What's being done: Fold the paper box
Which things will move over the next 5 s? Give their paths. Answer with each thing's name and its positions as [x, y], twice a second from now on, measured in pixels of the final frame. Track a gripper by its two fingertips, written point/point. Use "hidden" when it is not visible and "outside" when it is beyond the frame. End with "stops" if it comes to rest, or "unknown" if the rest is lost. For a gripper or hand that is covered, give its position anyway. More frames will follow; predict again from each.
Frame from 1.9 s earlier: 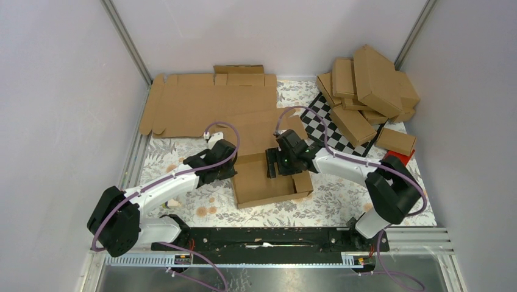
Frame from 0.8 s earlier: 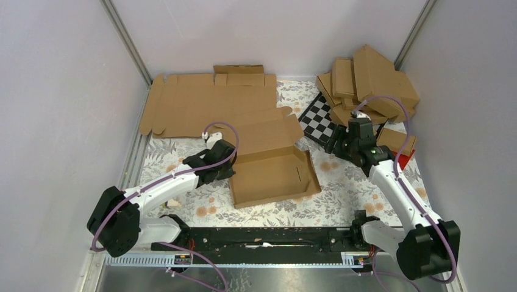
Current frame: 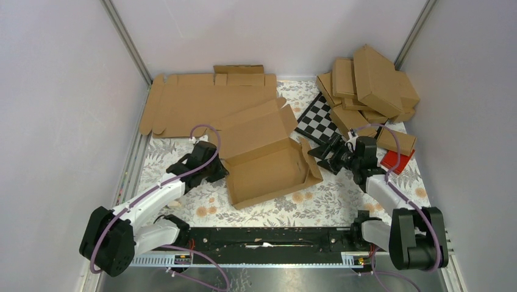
robot's right gripper: [309, 152]/[317, 162] [299, 152]/[305, 159] [296, 156]/[304, 161] [297, 157]/[305, 161] [294, 167]/[302, 171] [314, 151]/[326, 155] [312, 158]/[320, 165] [301, 158]/[305, 162] [293, 166]/[301, 168] [291, 175]/[300, 175] [304, 171]/[304, 171]

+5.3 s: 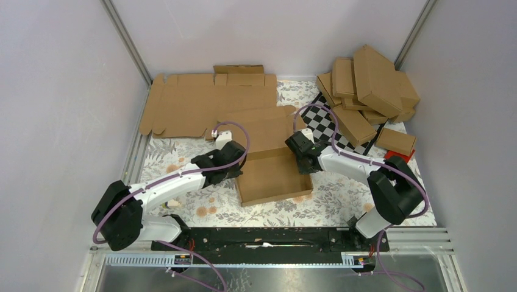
brown cardboard box: [267, 156] [269, 156] [269, 158] [269, 158] [269, 158] [270, 157] [274, 151] [278, 150] [284, 149] stops
robot's left gripper: [235, 169]/[235, 169] [236, 170]/[237, 170] [220, 161]/[241, 156] [212, 139]/[230, 130] [220, 137]/[228, 132] [232, 126]/[232, 126] [232, 116]/[232, 116] [241, 116]/[241, 116] [247, 122]/[247, 122] [247, 126]/[247, 126] [246, 128]/[246, 128]
robot's right gripper: [306, 170]/[310, 169] [308, 170]/[308, 170] [300, 160]/[322, 160] [300, 111]/[319, 117] [298, 121]/[307, 125] [298, 122]/[298, 122] [302, 112]/[302, 112] [300, 116]/[308, 116] [302, 113]/[327, 114] [317, 116]/[341, 118] [319, 118]/[324, 119]

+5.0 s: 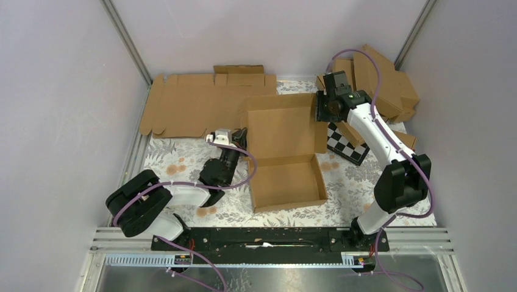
brown cardboard box: [285, 152] [285, 149] [284, 147] [284, 148] [294, 133] [272, 124] [263, 127] [266, 143] [270, 153] [274, 160] [275, 160]
robot's left gripper: [246, 127]/[246, 127] [235, 116]/[254, 117] [236, 118]/[250, 120] [245, 123]/[245, 123] [256, 108]/[256, 108] [233, 91]/[233, 91] [226, 108]/[226, 108] [231, 122]/[231, 122] [235, 139]/[235, 139] [237, 143]/[237, 143] [238, 144]/[238, 144]
robot's right gripper: [317, 119]/[327, 119] [323, 119]/[323, 119] [320, 117]/[320, 117] [319, 118]/[319, 118] [336, 107]/[336, 107] [308, 97]/[308, 97] [296, 104]/[296, 104] [300, 119]/[300, 119] [295, 145]/[316, 142] [304, 136]/[327, 133] [322, 103]/[343, 112]

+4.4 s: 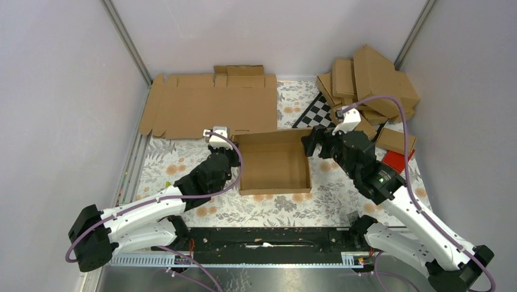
brown cardboard box: [274, 161] [275, 160] [276, 159] [273, 160] [277, 157] [277, 164] [279, 169] stops
robot's left gripper: [237, 143]/[237, 143] [238, 144]/[238, 144] [238, 144]/[238, 144] [238, 141]/[238, 141] [241, 138]/[241, 138] [241, 144]/[241, 144] [238, 168]/[259, 174] [233, 141]/[257, 146] [228, 171]/[246, 168] [241, 174]/[245, 173] [232, 163]/[248, 161]
robot's right gripper: [303, 137]/[326, 135] [319, 110]/[341, 116] [318, 115]/[330, 130] [300, 127]/[308, 143] [301, 121]/[306, 139] [301, 132]/[309, 148] [304, 146]/[313, 155] [304, 152]/[316, 159] [304, 168]/[317, 172] [304, 171]/[314, 173] [305, 161]/[321, 164]

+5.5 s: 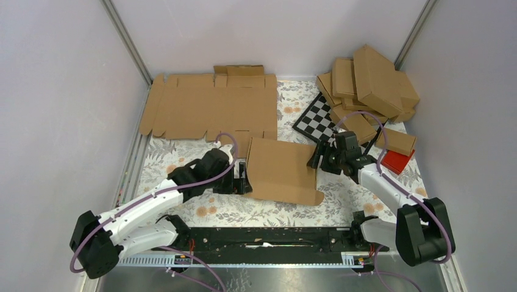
brown cardboard box: [280, 172] [280, 172] [283, 172] [296, 171] [297, 171] [297, 171] [297, 172] [293, 176] [290, 177] [297, 167] [302, 157]
robot's left gripper: [233, 189]/[251, 189] [230, 163]/[249, 161] [252, 160]/[266, 159] [273, 147]/[288, 148] [242, 146]/[261, 147] [228, 173]/[246, 172] [221, 176]/[238, 171] [227, 172]/[243, 167] [229, 174]/[244, 169] [231, 183]/[244, 178] [271, 182]/[272, 182]
robot's right gripper: [308, 164]/[322, 167] [315, 164]/[332, 169] [303, 178]/[317, 181] [312, 179]/[330, 187] [322, 158]/[344, 164] [299, 143]/[319, 144] [305, 131]/[322, 137] [306, 149]/[320, 155] [310, 156]/[317, 159] [316, 153]/[319, 154] [318, 157]/[320, 158]

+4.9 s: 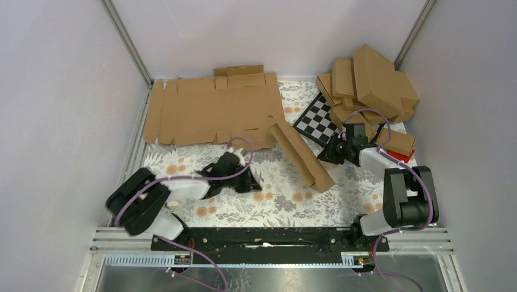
brown cardboard box: [302, 156] [300, 160] [298, 162] [297, 162] [295, 163] [294, 163] [294, 164] [296, 165] [300, 170] [301, 177] [301, 177]
robot's left gripper: [260, 188]/[261, 188] [294, 168]/[295, 168] [287, 174]/[288, 174] [276, 169]/[278, 169] [273, 169]/[275, 169] [263, 151]/[266, 150] [255, 144]/[258, 143] [251, 144]/[254, 143] [246, 137]/[253, 137] [245, 114]/[259, 123] [270, 112]/[277, 126]
robot's right gripper: [318, 157]/[320, 158] [306, 162]/[309, 163] [303, 168]/[307, 169] [304, 159]/[312, 161] [305, 137]/[325, 139] [284, 156]/[307, 152] [287, 167]/[310, 159] [292, 166]/[309, 160] [298, 177]/[313, 170] [300, 181]/[315, 173] [301, 182]/[316, 174]

